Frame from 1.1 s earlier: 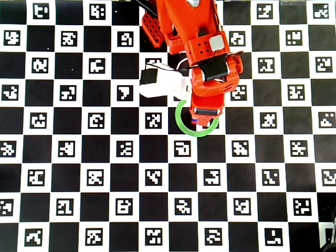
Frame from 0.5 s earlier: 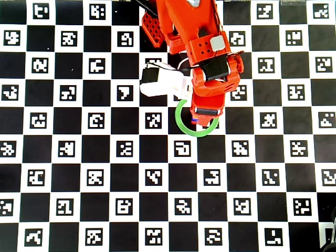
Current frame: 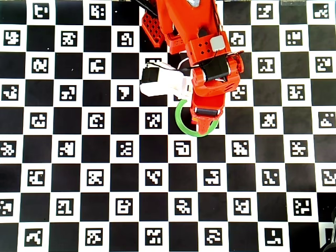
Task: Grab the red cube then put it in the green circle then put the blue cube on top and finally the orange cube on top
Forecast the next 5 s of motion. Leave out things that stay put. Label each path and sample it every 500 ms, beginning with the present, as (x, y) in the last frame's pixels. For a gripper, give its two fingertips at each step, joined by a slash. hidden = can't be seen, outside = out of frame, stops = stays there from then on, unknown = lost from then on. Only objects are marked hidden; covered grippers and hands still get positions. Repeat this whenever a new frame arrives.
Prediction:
red robot gripper: (202, 133)/(203, 107) (203, 141)/(205, 105) (206, 132)/(206, 94) (202, 101)/(200, 71) (190, 80)/(190, 70) (181, 86)/(179, 81) (174, 90)/(170, 88) (171, 89)/(167, 88) stops

